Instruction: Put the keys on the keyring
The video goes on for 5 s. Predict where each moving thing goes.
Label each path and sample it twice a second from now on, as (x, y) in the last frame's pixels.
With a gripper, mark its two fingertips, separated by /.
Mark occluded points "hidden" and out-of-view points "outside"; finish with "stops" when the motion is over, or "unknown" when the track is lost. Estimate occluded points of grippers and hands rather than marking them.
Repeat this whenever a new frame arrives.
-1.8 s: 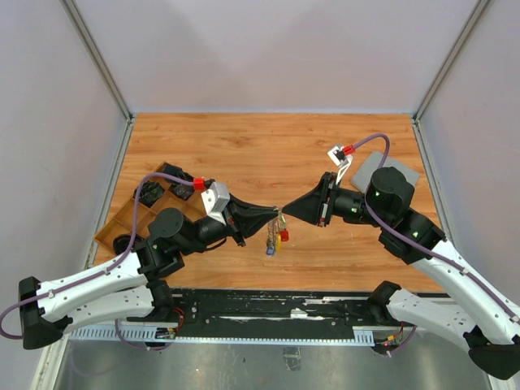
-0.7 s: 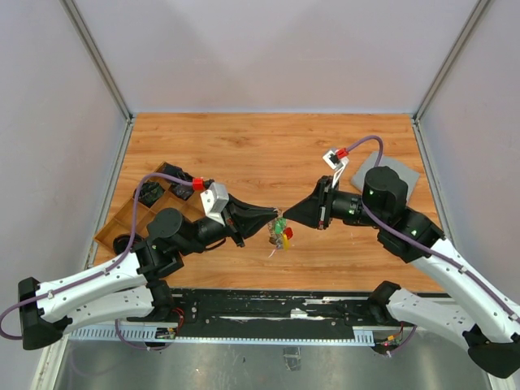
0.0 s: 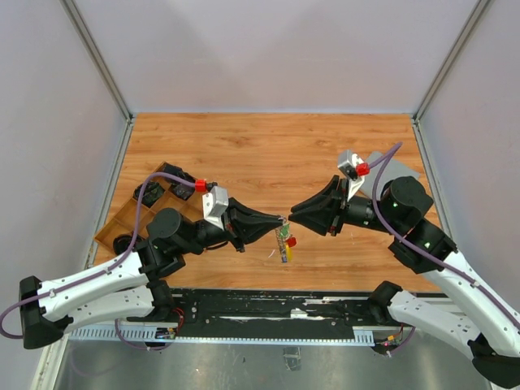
keyring with colorful tagged keys: (284, 240) (281, 244) (283, 244) (288, 245) (301, 245) (311, 247) (306, 252) (302, 250) (304, 251) (307, 252) (301, 250)
robot's left gripper: (281, 220)/(281, 220) (282, 222)/(282, 222) (282, 222)/(282, 222) (281, 217)/(282, 224) (289, 212)/(292, 223) (299, 217)/(301, 230) (305, 224)/(307, 238) (304, 225)/(305, 236) (306, 230)/(307, 235) (310, 235)/(310, 235) (303, 236)/(303, 236)
robot's right gripper: (289, 215)/(291, 209) (287, 226)/(287, 219) (284, 225)/(284, 223) (290, 227)/(290, 226) (308, 225)/(308, 224) (314, 231)/(314, 230) (306, 236)/(306, 236) (308, 234)/(307, 233) (308, 235)/(308, 234) (311, 235)/(311, 234) (309, 223)/(311, 212)

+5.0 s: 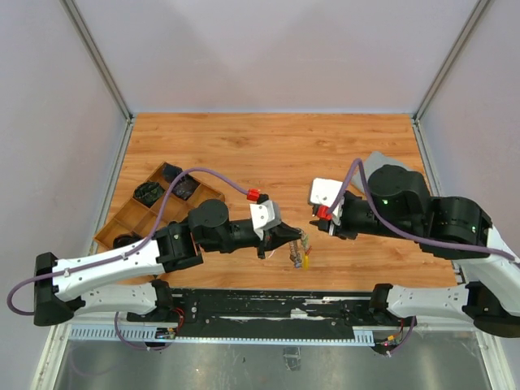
keyring with colorful tagged keys: (301, 249) (286, 248) (287, 251) (287, 257) (288, 258) (287, 257) (290, 250) (288, 247) (276, 230) (289, 208) (296, 211)
robot's left gripper: (301, 235)/(301, 235) (289, 227)/(289, 227) (290, 232)/(290, 232) (290, 235)/(290, 235) (290, 236)/(290, 236) (290, 235)/(290, 235) (293, 235)/(293, 235) (290, 228)/(290, 228) (273, 205)/(273, 205) (290, 191)/(290, 191) (280, 207)/(280, 207)
robot's right gripper: (310, 221)/(312, 210) (306, 236)/(308, 223) (297, 242)/(298, 226) (292, 246)/(292, 234) (294, 245)/(294, 239) (297, 240)/(297, 238) (299, 238)/(299, 237) (308, 236)/(311, 217) (319, 203)/(347, 179) (321, 221)/(350, 208) (318, 226)/(345, 215)

